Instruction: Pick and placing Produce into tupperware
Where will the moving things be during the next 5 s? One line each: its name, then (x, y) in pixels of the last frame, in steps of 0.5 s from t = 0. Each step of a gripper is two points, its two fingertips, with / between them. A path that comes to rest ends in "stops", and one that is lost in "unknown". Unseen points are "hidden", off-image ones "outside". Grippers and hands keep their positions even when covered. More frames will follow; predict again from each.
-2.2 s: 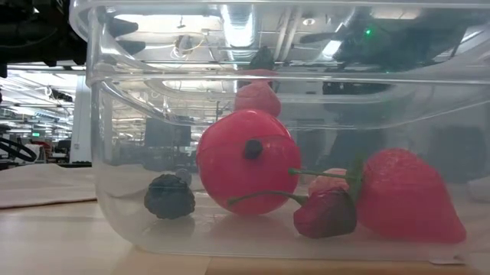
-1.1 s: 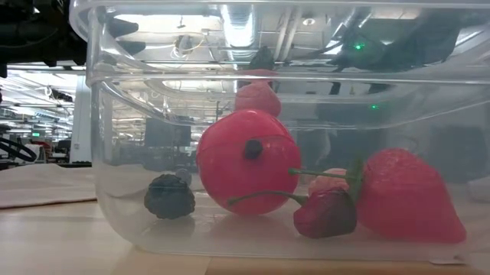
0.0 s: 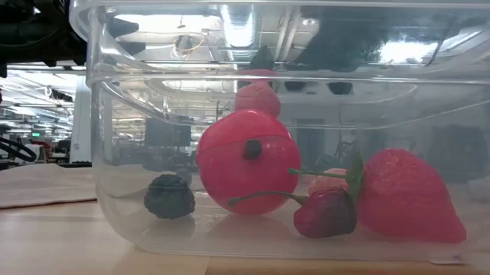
small pink fruit: (257, 98) (257, 98) (257, 100) (258, 107) (288, 154) (304, 183) stops
robot's left gripper: (145, 45)/(139, 30) (147, 61)/(143, 47) (147, 67)/(145, 52) (147, 67)/(145, 52) (147, 66)/(144, 51) (147, 65)/(143, 50) (147, 65)/(143, 50) (147, 68)/(143, 53) (147, 68)/(143, 53) (147, 68)/(143, 53) (146, 76)/(144, 63)
robot's right gripper: (291, 78)/(290, 85) (330, 12)/(325, 27) outside/(311, 53) (298, 43)/(296, 60) (302, 115)/(302, 118) (314, 139)/(313, 139) (310, 155)/(308, 153) (303, 169)/(300, 166) (301, 167)/(301, 167) (284, 134)/(284, 134) (303, 47)/(303, 47)

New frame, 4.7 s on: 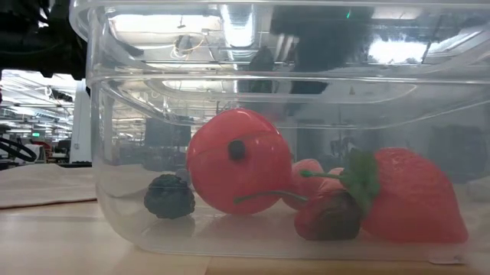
red strawberry: hidden hidden (292, 82) (301, 116) (309, 149) (314, 170) stops
robot's left gripper: (146, 71)/(143, 56) (146, 79)/(144, 65) (145, 79)/(142, 65) (144, 84)/(141, 70) (144, 84)/(140, 69) (143, 83)/(139, 68) (143, 83)/(139, 68) (145, 78)/(141, 64) stops
robot's right gripper: (289, 111)/(289, 111) outside (332, 74)/(330, 75) (319, 1)/(307, 22) (306, 64)/(304, 71) (295, 103)/(295, 106) (304, 138)/(305, 143) (302, 150)/(303, 154) (306, 167)/(309, 171) (304, 179)/(306, 183) (306, 179)/(306, 180)

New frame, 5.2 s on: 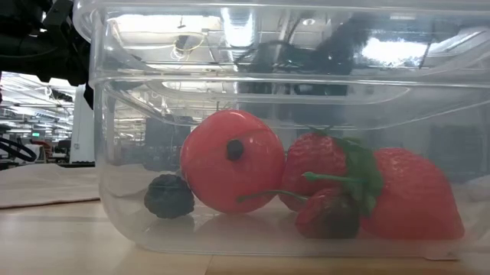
small reddish fruit: hidden hidden hidden (283, 33) (304, 88) hidden hidden hidden hidden hidden hidden
robot's right gripper: (299, 168)/(300, 171) (276, 133)/(276, 135) (264, 70)/(262, 77) (297, 20)/(290, 36) (292, 47)/(281, 78) outside/(288, 55) (304, 38)/(303, 53) (318, 70)/(326, 73) (332, 112)/(338, 117) (348, 143)/(356, 141) (328, 124)/(333, 122)

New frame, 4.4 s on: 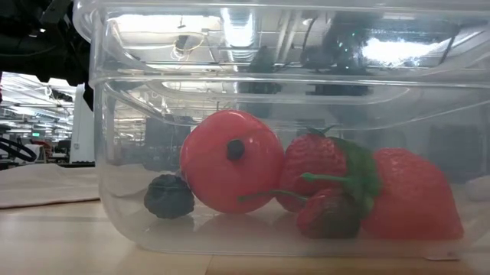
robot's right gripper: (345, 139)/(353, 137) (330, 130)/(339, 126) (318, 119)/(321, 110) (327, 121)/(332, 120) (324, 106)/(331, 119) (322, 107)/(324, 118) (317, 108)/(321, 117) (328, 119)/(335, 125) (329, 144)/(336, 147) (321, 151)/(327, 154) (317, 162)/(321, 164)

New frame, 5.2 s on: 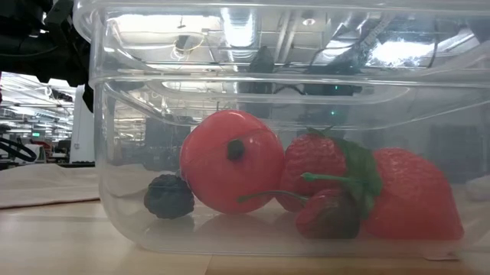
robot's left gripper: (145, 80)/(141, 65) (144, 81)/(141, 65) (144, 81)/(141, 65) (144, 85)/(140, 70) (144, 85)/(142, 71) (144, 85)/(142, 70) (141, 100)/(139, 88) (130, 126)/(129, 119) stops
robot's right gripper: (314, 161)/(318, 163) (306, 161)/(309, 162) (313, 163)/(315, 165) (315, 134)/(317, 146) (311, 96)/(318, 106) (316, 101)/(324, 110) (316, 92)/(330, 101) (317, 102)/(333, 108) (309, 101)/(324, 112) (299, 111)/(326, 126) (290, 132)/(320, 141)

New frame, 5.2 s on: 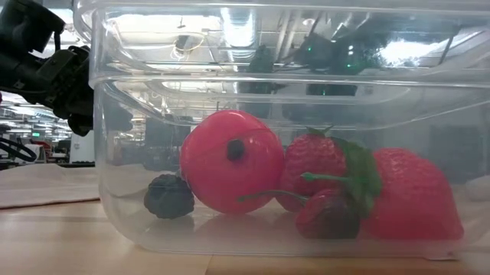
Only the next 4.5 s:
robot's right gripper: (290, 140)/(321, 148) (293, 144)/(321, 150) (295, 160)/(324, 166) (295, 165)/(316, 169) (294, 153)/(318, 159) (296, 129)/(310, 134) (284, 142)/(311, 152) (284, 164)/(312, 173) (280, 160)/(300, 167) (280, 162)/(302, 171)

